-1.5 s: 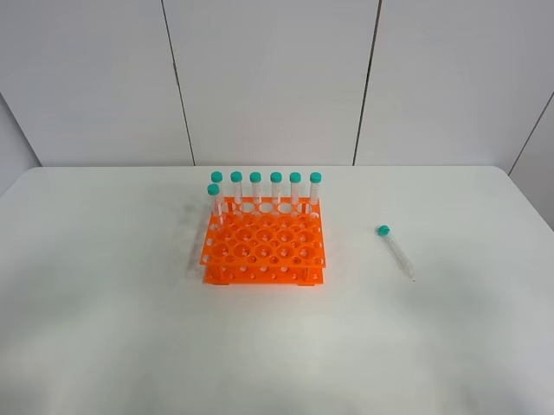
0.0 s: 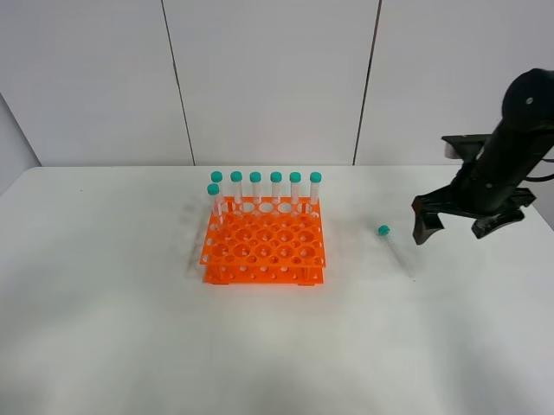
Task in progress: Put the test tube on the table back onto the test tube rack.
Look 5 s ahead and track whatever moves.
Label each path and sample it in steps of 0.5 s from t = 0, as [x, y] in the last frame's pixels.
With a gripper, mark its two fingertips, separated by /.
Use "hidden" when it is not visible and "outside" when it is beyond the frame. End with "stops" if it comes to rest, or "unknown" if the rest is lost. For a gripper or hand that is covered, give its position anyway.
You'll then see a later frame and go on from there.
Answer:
clear test tube with teal cap: [396, 252] [396, 252] [396, 252] [400, 246] [407, 234] [375, 234] [343, 233] [311, 233] [304, 226] [300, 222] [300, 222]
left gripper: outside outside outside outside outside outside outside outside outside [227, 163]/[195, 192] [293, 176]/[256, 199]
right gripper: [419, 244]/[478, 238] [404, 253]/[459, 246] [389, 262]/[439, 255] [389, 262]/[426, 256] [409, 251]/[421, 248] [381, 254]/[393, 249] [353, 256]/[364, 250] [325, 259]/[336, 252] [314, 253]/[326, 245] [307, 248]/[319, 240] [307, 248]/[319, 240]

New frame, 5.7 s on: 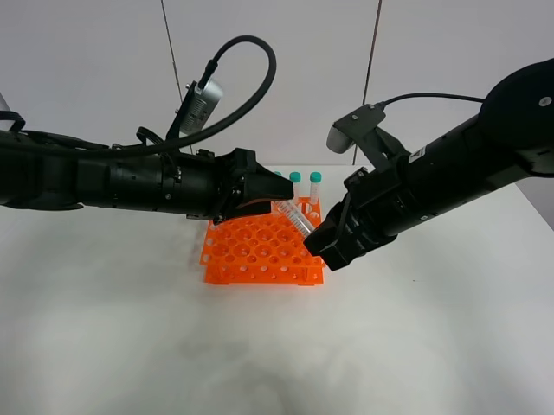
clear test tube with teal cap: [300, 221] [300, 220] [300, 220] [300, 220] [300, 220] [300, 220] [299, 220] [299, 220] [292, 211] [281, 197] [270, 183]
left gripper: [293, 189]/[271, 207] [294, 178]/[273, 197] [296, 174]/[275, 193] [296, 179]/[276, 196] [291, 181]/[276, 195] [289, 180]/[274, 193] [287, 179]/[272, 192] [286, 178]/[271, 191] [279, 169]/[264, 181] [269, 154]/[253, 166] [259, 140]/[242, 151]
right gripper: [306, 246]/[319, 238] [306, 245]/[319, 237] [307, 245]/[319, 237] [307, 244]/[319, 237] [330, 238]/[352, 230] [386, 222]/[432, 215] [442, 206]/[513, 200] [494, 253]/[551, 247] outside outside outside

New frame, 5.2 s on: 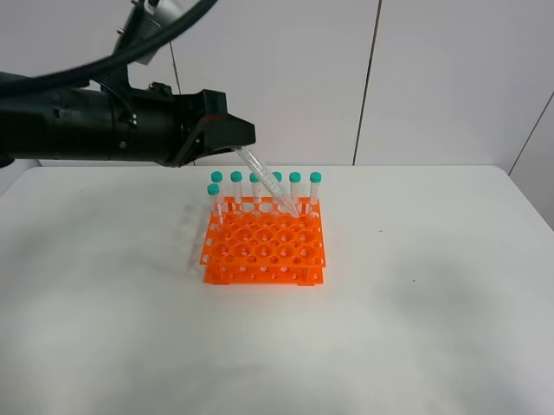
clear test tube with teal cap: [266, 177] [215, 162] [214, 181] [248, 195] [252, 198] [246, 200] [240, 200] [238, 199] stops
left gripper: [255, 134]/[238, 145] [212, 115]/[199, 133] [219, 155]/[211, 147] [265, 178]/[254, 161] [278, 181]/[262, 167] [270, 184]/[255, 169] [262, 186]/[248, 170] [259, 184]/[245, 168] [256, 181]/[242, 166] stops

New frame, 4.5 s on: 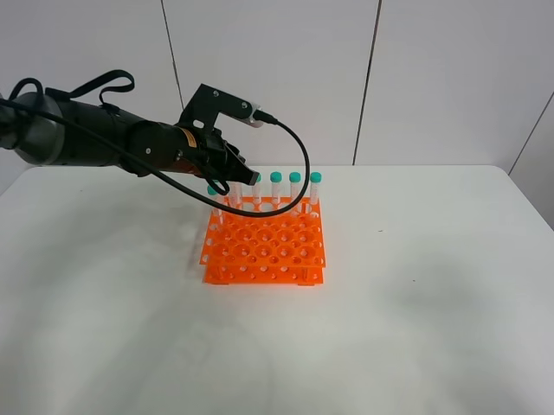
clear test tube with teal cap: [235, 195] [235, 196] [236, 194] [236, 195] [235, 197] [235, 203] [235, 203] [237, 209] [237, 211] [238, 216] [238, 216]
left gripper: [255, 179]/[241, 163] [254, 181]/[241, 166] [256, 178]/[243, 163] [256, 180]/[242, 165] [255, 183]/[241, 167] [254, 188]/[240, 173] [254, 188]/[240, 173] [257, 195]/[243, 180] [257, 198]/[244, 183] [258, 205]/[245, 189] [259, 206]/[249, 189]

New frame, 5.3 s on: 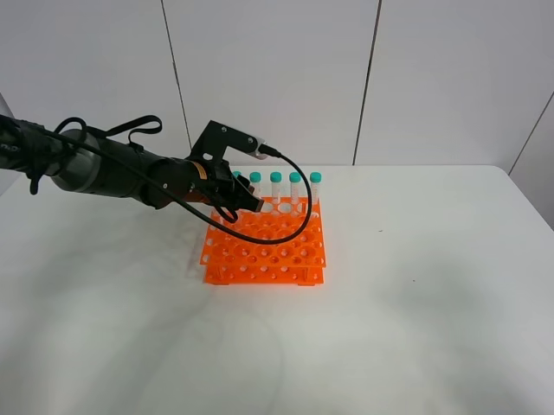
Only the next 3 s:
left gripper: [260, 206]/[252, 188] [243, 194]/[247, 179] [227, 183]/[241, 169] [158, 188]/[192, 178] [55, 205]/[115, 200] outside outside

